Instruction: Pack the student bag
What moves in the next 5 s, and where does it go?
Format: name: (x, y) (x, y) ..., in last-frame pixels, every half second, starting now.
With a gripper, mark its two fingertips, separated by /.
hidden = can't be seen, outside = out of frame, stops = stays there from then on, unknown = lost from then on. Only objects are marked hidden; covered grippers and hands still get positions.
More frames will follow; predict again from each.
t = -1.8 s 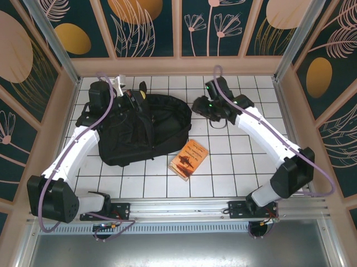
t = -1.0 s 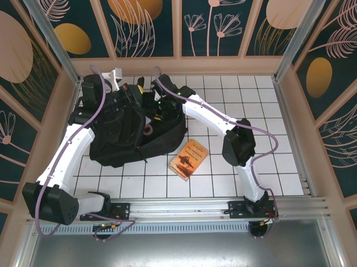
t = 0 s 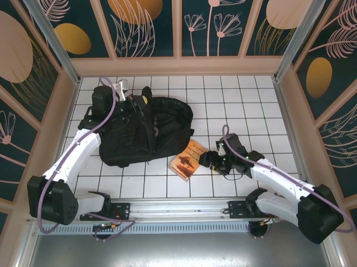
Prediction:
black backpack: (144, 131) (144, 131) (143, 131) (138, 132) (136, 133) (135, 133) (134, 133) (130, 133) (124, 133) (117, 132) (111, 134)
orange paperback book: (189, 160) (189, 160) (187, 159) (180, 156) (178, 157) (177, 157) (176, 157) (173, 156) (168, 156) (164, 155) (162, 155)
small pink tape roll: (153, 132) (153, 132) (153, 132) hidden hidden (143, 132) hidden hidden hidden (128, 130) hidden
robot's left gripper: (145, 100)/(146, 100) (146, 102)/(147, 102) (146, 102)/(147, 102) (147, 106)/(148, 106) (148, 106)/(149, 106) (138, 103)/(139, 102) (128, 101)/(129, 100) (147, 111)/(147, 110) (149, 116)/(149, 116) (111, 109)/(111, 108) (100, 112)/(101, 111)
robot's right gripper: (200, 162)/(210, 167) (197, 160)/(207, 167) (194, 154)/(204, 161) (186, 144)/(193, 151) (178, 141)/(185, 148) (185, 152)/(195, 158) (184, 155)/(193, 160) (171, 146)/(179, 153) (166, 136)/(172, 143) (174, 145)/(183, 149) (174, 148)/(184, 152)

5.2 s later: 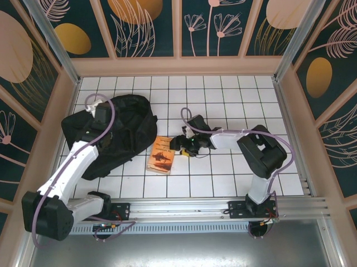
orange paperback book: (162, 155) (158, 157) (153, 164) (153, 163) (152, 163) (158, 150) (160, 141) (158, 142) (155, 141) (157, 139) (170, 132)
robot's left gripper: (110, 120)/(111, 119) (131, 131)/(132, 131) (134, 131)/(135, 131) (126, 127)/(127, 126) (117, 113)/(117, 113) (117, 113)/(117, 112) (124, 119)/(125, 118) (127, 121)/(127, 120) (128, 122)/(129, 122) (129, 121)/(129, 121) (123, 108)/(123, 108)
robot's right gripper: (170, 149)/(180, 153) (161, 143)/(170, 150) (152, 145)/(160, 151) (159, 175)/(169, 175) (148, 185)/(158, 182) (159, 168)/(172, 163) (165, 151)/(177, 152) (166, 142)/(175, 149) (167, 145)/(170, 148) (166, 144)/(166, 145) (180, 137)/(181, 137)

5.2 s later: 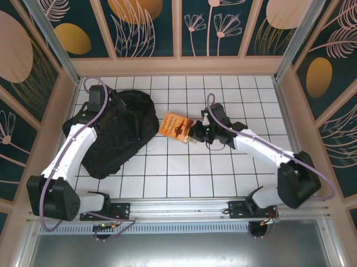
black backpack: (112, 132) (121, 135) (130, 139) (133, 141) (143, 141) (136, 142) (138, 145) (140, 148) (141, 149) (147, 147) (160, 143)
orange paperback book: (177, 128) (178, 120) (170, 123) (169, 136) (161, 140) (145, 132) hidden hidden hidden hidden hidden
small pink tape roll: hidden hidden (147, 142) (149, 147) (160, 150) (151, 149) (153, 151) (155, 154) (156, 154) (157, 154) hidden
robot's left gripper: (120, 105)/(121, 105) (130, 105)/(131, 105) (136, 108)/(136, 108) (137, 112)/(137, 112) (143, 112)/(143, 112) (146, 113)/(146, 113) (146, 113)/(146, 113) (145, 111)/(145, 112) (148, 109)/(149, 109) (150, 110)/(151, 110) (141, 107)/(150, 107)
robot's right gripper: (189, 134)/(189, 134) (199, 128)/(199, 128) (189, 130)/(190, 130) (188, 141)/(188, 141) (177, 142)/(177, 142) (159, 134)/(159, 134) (139, 134)/(139, 134) (147, 130)/(156, 133) (170, 114)/(182, 116) (169, 121)/(181, 120) (204, 113)/(204, 113)

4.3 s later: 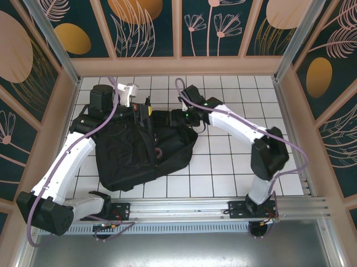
black backpack: (142, 149) (155, 145) (168, 140) (178, 137) (178, 137) (178, 137) (178, 137) (178, 137) (178, 136) (177, 135) (172, 131)
robot's left gripper: (150, 109)/(151, 109) (146, 108)/(154, 109) (137, 128)/(147, 124) (133, 141)/(141, 132) (134, 142)/(143, 131) (135, 143)/(144, 133) (136, 144)/(144, 133) (140, 146)/(146, 138) (145, 139)/(145, 139) (143, 135)/(143, 135) (137, 132)/(138, 132)
robot's right gripper: (171, 122)/(186, 122) (181, 113)/(182, 114) (226, 131)/(227, 132) (235, 132)/(242, 139) (180, 142)/(189, 141) (168, 160)/(176, 157) (170, 161)/(170, 161) (170, 160)/(170, 160) (170, 161)/(170, 161) (175, 162)/(175, 161) (184, 162)/(184, 162)

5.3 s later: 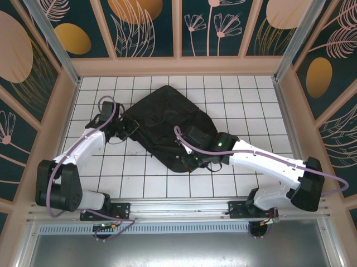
black backpack: (170, 128) (165, 126) (162, 126) stops
robot's left gripper: (135, 127)/(136, 126) (126, 114)/(135, 105) (131, 137)/(135, 131) (134, 141)/(137, 137) (134, 147)/(136, 143) (137, 145)/(139, 141) (137, 141)/(137, 141) (133, 141)/(133, 141) (134, 142)/(134, 142) (130, 140)/(130, 140) (129, 140)/(130, 139)
robot's right gripper: (187, 162)/(187, 161) (160, 147)/(160, 147) (147, 143)/(147, 143) (147, 148)/(148, 148) (147, 148)/(147, 148) (145, 151)/(146, 151) (146, 157)/(147, 157) (154, 159)/(155, 158) (165, 159)/(165, 159) (170, 159)/(170, 159) (163, 145)/(165, 144)

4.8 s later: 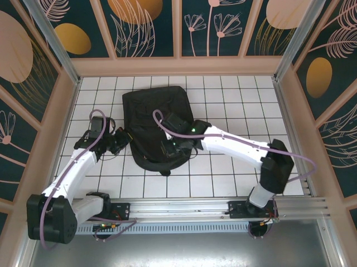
black backpack: (160, 127) (159, 126) (159, 124) (158, 122) stops
robot's left gripper: (130, 140)/(130, 139) (130, 142)/(131, 142) (130, 141)/(131, 141) (130, 127)/(130, 127) (124, 118)/(129, 114) (121, 127)/(127, 123) (126, 143)/(131, 139) (123, 148)/(128, 145) (130, 146)/(130, 146) (133, 141)/(133, 141) (134, 139)/(134, 139)
robot's right gripper: (166, 150)/(168, 149) (179, 138)/(181, 138) (160, 142)/(164, 140) (131, 158)/(135, 156) (123, 153)/(131, 148) (138, 143)/(145, 139) (141, 144)/(146, 141) (141, 145)/(147, 142) (139, 144)/(145, 141) (134, 146)/(140, 145) (139, 143)/(143, 143)

